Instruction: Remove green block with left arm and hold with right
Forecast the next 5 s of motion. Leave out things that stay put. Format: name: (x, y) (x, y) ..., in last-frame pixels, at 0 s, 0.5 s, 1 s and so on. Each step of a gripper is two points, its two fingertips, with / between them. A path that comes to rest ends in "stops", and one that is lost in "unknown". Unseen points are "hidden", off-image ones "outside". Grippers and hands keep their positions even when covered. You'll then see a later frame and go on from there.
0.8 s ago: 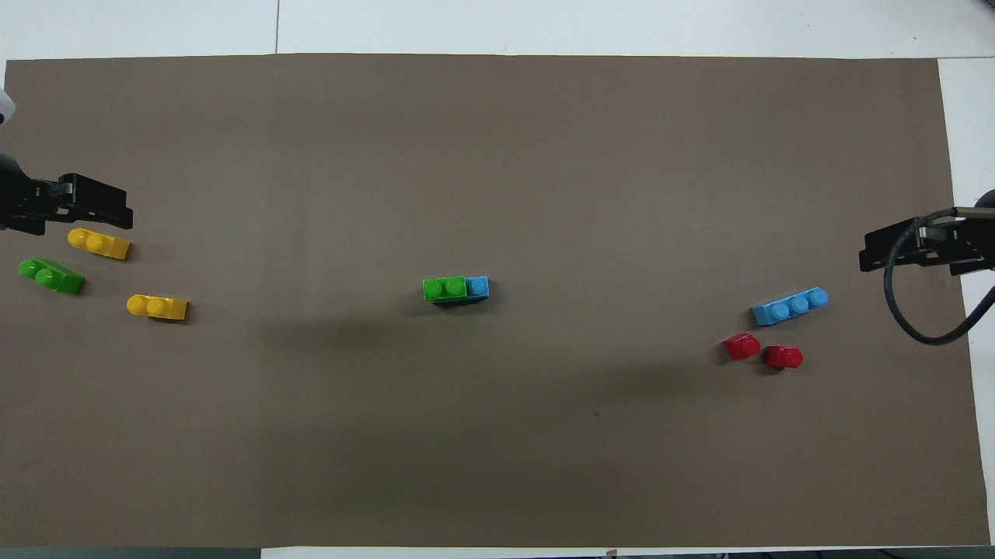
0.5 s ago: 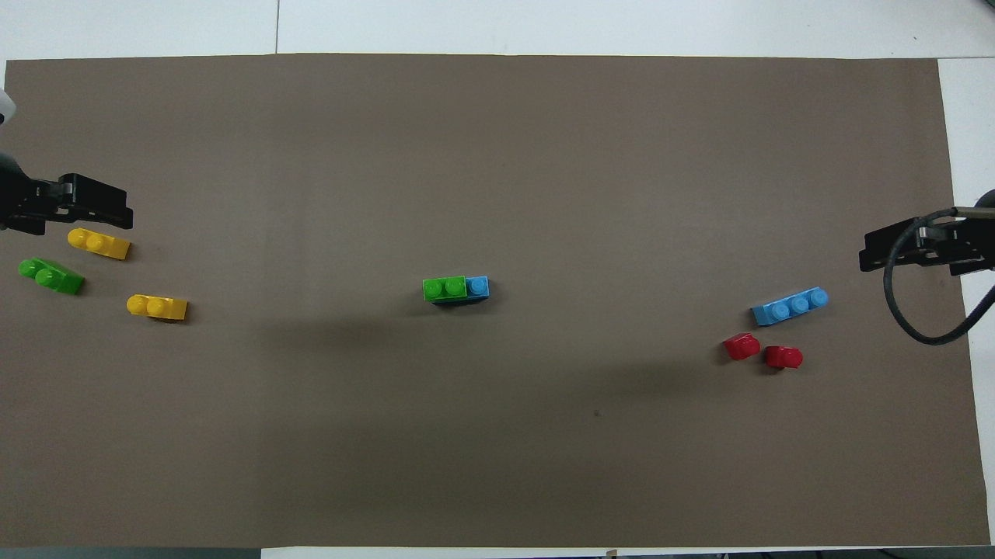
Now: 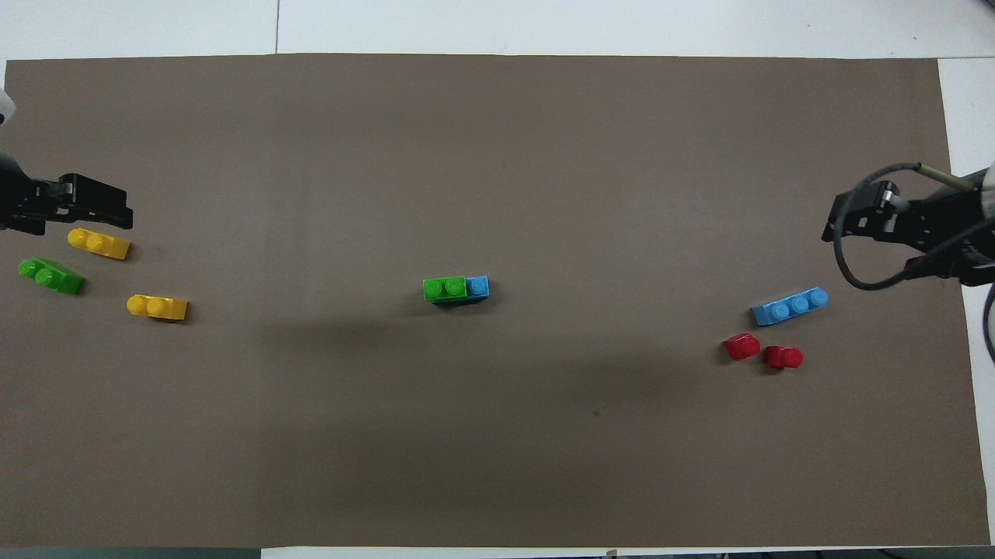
robot's left gripper: (121, 217)/(38, 223) (143, 213)/(61, 230) (253, 216)/(195, 271) (316, 232)/(296, 306) (372, 256)/(376, 325) (412, 252)/(424, 314) (419, 250)/(433, 309) (423, 252)/(437, 307) (424, 252)/(438, 307) (434, 272)/(438, 293) (434, 260)/(438, 282)
robot's right gripper: (903, 267)/(827, 231) (726, 291)/(691, 223) (611, 298)/(598, 233) (561, 301)/(555, 241) (523, 302)/(521, 245) (504, 310)/(502, 255) (489, 316)/(486, 262) (483, 309)/(481, 272) (481, 299)/(479, 280) (484, 293)/(483, 273) (487, 281)/(485, 261)

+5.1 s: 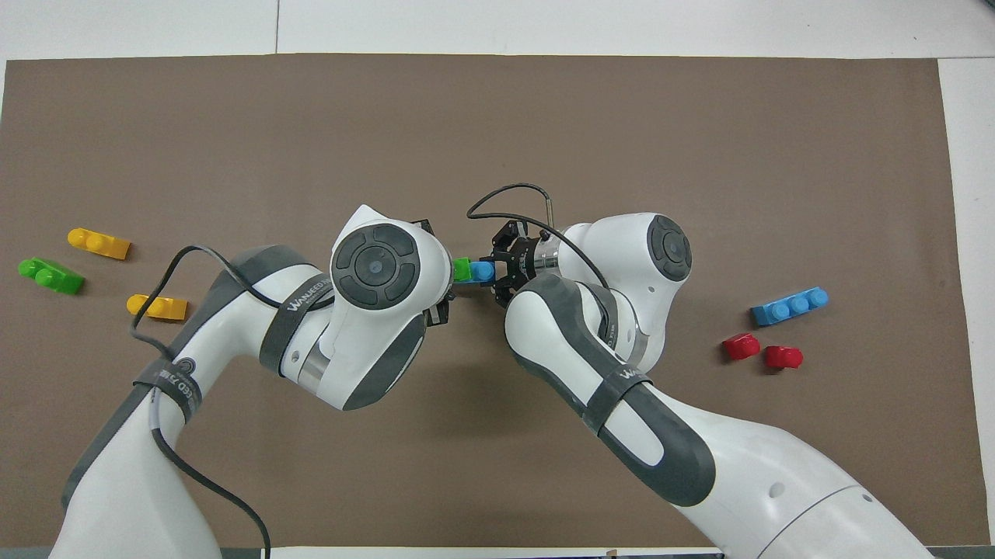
green block: (446, 269) (381, 258) (250, 233) (214, 231) (196, 229) stops
long blue block: (465, 272) (484, 262) (628, 214) (687, 238) (715, 252) (703, 253) stops
robot's left gripper: (432, 259)/(436, 281) (366, 246)/(371, 271) (234, 214)/(230, 239) (189, 213)/(181, 235) (194, 209)/(183, 227) (198, 205)/(187, 222) (196, 199)/(179, 226) (181, 163)/(149, 209) (149, 170)/(92, 203) (114, 210)/(38, 231) (100, 237)/(16, 249)
robot's right gripper: (486, 281)/(485, 261) (498, 273)/(497, 253) (655, 221)/(650, 200) (752, 247)/(746, 227) (735, 256)/(730, 236) (729, 260)/(716, 220) (815, 240)/(780, 185) (917, 255)/(841, 226) (952, 238)/(866, 230) stops

